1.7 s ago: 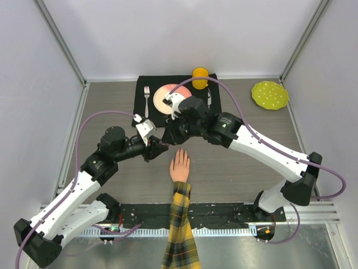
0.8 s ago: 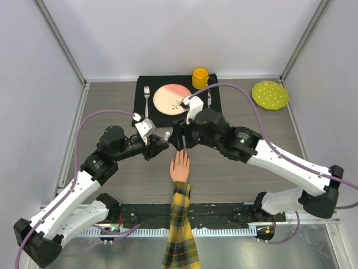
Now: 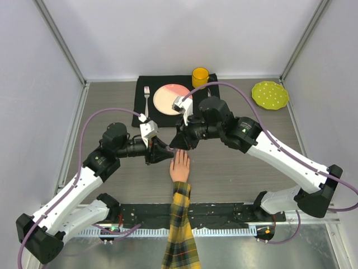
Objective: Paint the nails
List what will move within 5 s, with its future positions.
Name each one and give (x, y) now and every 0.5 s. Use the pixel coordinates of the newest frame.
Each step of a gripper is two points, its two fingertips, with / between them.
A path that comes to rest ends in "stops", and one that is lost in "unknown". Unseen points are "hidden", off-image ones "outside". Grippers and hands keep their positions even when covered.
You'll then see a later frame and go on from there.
purple nail polish bottle: (170, 150) (163, 144) hidden (167, 146) (169, 150) (170, 153) hidden hidden hidden hidden hidden
white nail polish brush cap: hidden hidden hidden (169, 140) (171, 144) (173, 148) hidden hidden hidden hidden hidden
robot's left gripper: (173, 150)/(174, 154) (165, 143)/(168, 147) (161, 140)/(164, 144) (167, 143)/(169, 147) (174, 154)/(175, 159) (175, 155)/(175, 159) (162, 142)/(165, 146) (163, 140)/(166, 144) (171, 147)/(173, 152) (174, 153)/(175, 157) (174, 153)/(175, 157)
robot's right gripper: (171, 144)/(172, 142) (164, 138)/(166, 136) (159, 133)/(163, 132) (177, 133)/(191, 125) (172, 154)/(175, 145) (172, 151)/(173, 148) (159, 138)/(162, 137) (157, 138)/(169, 133) (170, 140)/(178, 133) (170, 150)/(171, 147) (170, 152)/(173, 146)

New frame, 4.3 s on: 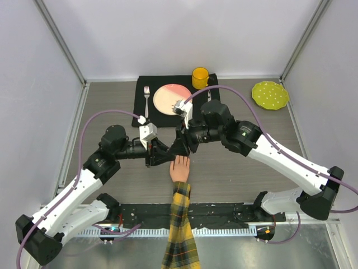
purple nail polish bottle: hidden hidden (169, 150) hidden (166, 144) (169, 148) (172, 152) (165, 145) (163, 145) (170, 153) (173, 157)
white nail polish brush cap: hidden hidden hidden hidden (169, 138) hidden hidden hidden hidden (173, 147) (175, 151)
robot's left gripper: (174, 152)/(175, 156) (174, 153)/(175, 157) (174, 153)/(175, 157) (163, 144)/(166, 148) (167, 144)/(169, 148) (173, 150)/(174, 154) (175, 153)/(176, 158) (164, 144)/(167, 148) (165, 142)/(167, 146) (176, 155)/(176, 160) (177, 159)/(177, 164)
robot's right gripper: (169, 151)/(171, 146) (170, 152)/(173, 147) (172, 148)/(173, 148) (161, 139)/(164, 139) (164, 139)/(176, 136) (168, 150)/(177, 140) (173, 148)/(174, 145) (162, 137)/(164, 136) (162, 134)/(169, 132) (174, 153)/(180, 143) (174, 154)/(175, 151)

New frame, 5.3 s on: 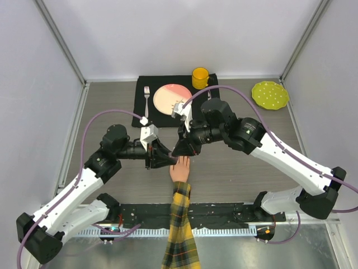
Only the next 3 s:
purple nail polish bottle: (172, 156) hidden hidden (188, 137) hidden hidden hidden
robot's left gripper: (176, 156)/(176, 160) (159, 143)/(162, 147) (158, 142)/(161, 145) (154, 129)/(167, 145) (153, 127)/(167, 142) stops
robot's right gripper: (173, 152)/(174, 151) (154, 141)/(157, 139) (156, 139)/(159, 138) (183, 132)/(186, 131) (245, 130)/(247, 131) (255, 135)/(257, 136) (252, 132)/(254, 133)

